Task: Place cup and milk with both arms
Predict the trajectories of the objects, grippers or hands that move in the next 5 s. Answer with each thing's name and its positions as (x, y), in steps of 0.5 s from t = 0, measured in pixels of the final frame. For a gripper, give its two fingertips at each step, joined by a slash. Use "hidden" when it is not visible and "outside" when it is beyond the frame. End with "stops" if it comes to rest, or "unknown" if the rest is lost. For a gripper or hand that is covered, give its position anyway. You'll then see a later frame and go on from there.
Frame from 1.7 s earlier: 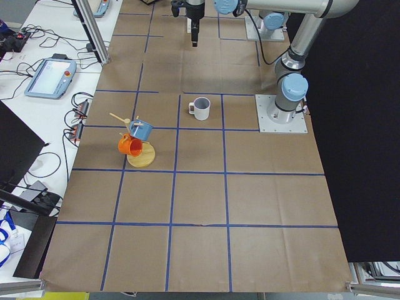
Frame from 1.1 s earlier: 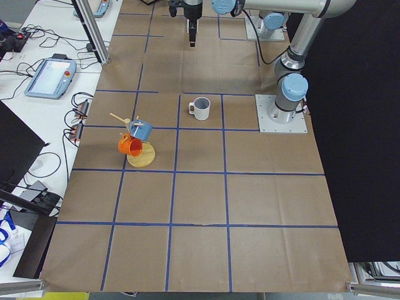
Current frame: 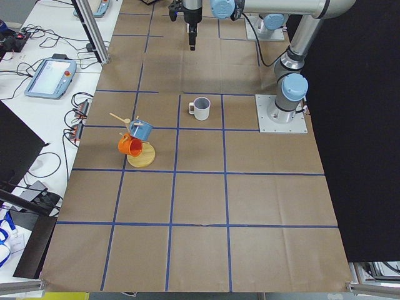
white mug: (201, 109) (201, 109) (201, 109) (201, 109) (201, 109) (199, 107) (197, 103) (194, 99) (183, 82) (169, 62) (167, 58)
robot's left gripper: (193, 50)/(194, 37) (195, 70)/(197, 58) (196, 100)/(197, 87) (195, 109)/(197, 96) (200, 114)/(201, 100) (205, 116)/(205, 103) (205, 112)/(205, 109) (196, 103)/(196, 103) (184, 84)/(184, 83) (171, 65)/(171, 64) (165, 59)/(165, 59)

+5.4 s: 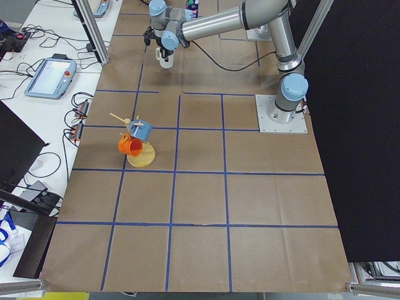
robot's left gripper: (167, 61)/(167, 60) (166, 62)/(166, 61) (167, 64)/(167, 64) (167, 67)/(167, 62) (167, 68)/(167, 57) (169, 60)/(169, 50) (187, 44)/(187, 33) (204, 35)/(204, 24) (217, 35)/(218, 24) (218, 40)/(218, 27) (221, 41)/(220, 28)
robot's right gripper: outside outside outside outside outside outside outside outside outside (190, 4)/outside (190, 10)/(190, 2)

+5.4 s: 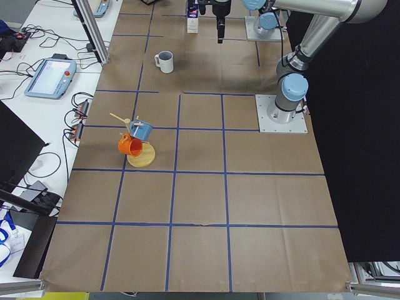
blue and white milk carton: (193, 17) (191, 16) (184, 16) (173, 16) (164, 18) (162, 29) (161, 40) (160, 45) stops
robot's left gripper: (219, 43)/(219, 30) (218, 44)/(217, 32) (217, 48)/(215, 35) (219, 50)/(217, 37) stops
robot's right gripper: (190, 9)/(190, 1) (190, 9)/(190, 4) (188, 5)/(187, 2) outside (160, 10)/(160, 6) (156, 24)/(157, 20) (157, 36)/(157, 32) (157, 38)/(158, 33) (156, 34)/(157, 24) (163, 14)/(163, 4) outside

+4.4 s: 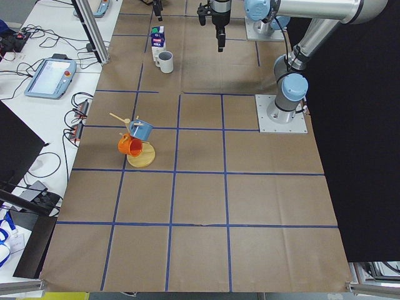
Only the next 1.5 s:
robot's right gripper: (161, 18)/(161, 8) outside outside outside

